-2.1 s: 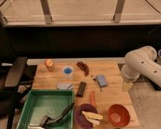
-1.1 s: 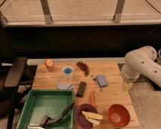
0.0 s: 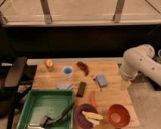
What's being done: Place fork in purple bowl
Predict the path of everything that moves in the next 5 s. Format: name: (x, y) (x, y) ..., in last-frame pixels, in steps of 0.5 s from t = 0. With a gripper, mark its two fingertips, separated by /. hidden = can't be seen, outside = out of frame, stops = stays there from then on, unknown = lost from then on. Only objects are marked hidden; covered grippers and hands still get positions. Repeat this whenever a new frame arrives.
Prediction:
robot's right gripper: (122, 90)/(118, 76) (116, 89)/(111, 75) (108, 88)/(102, 76) (106, 88)/(100, 75) (102, 88)/(98, 76) (98, 88)/(95, 77) (95, 89)/(93, 78) (95, 89)/(93, 79) (96, 90)/(95, 80) (98, 90)/(97, 80) (97, 90)/(97, 80)

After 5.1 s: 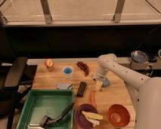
metal fork: (97, 83) (97, 83) (96, 84) (97, 85) (98, 85) (99, 86) (102, 91) (99, 102) (92, 116) (93, 114) (95, 112)
robot's right gripper: (97, 90)/(96, 80) (95, 91)/(95, 81) (95, 88)/(95, 85) (95, 87)/(95, 86) (96, 85)/(96, 85) (98, 84)/(97, 83) (99, 93)/(99, 92) (99, 104)/(98, 103) (91, 116)/(90, 115) (92, 121)/(86, 113) (97, 124)/(82, 107)

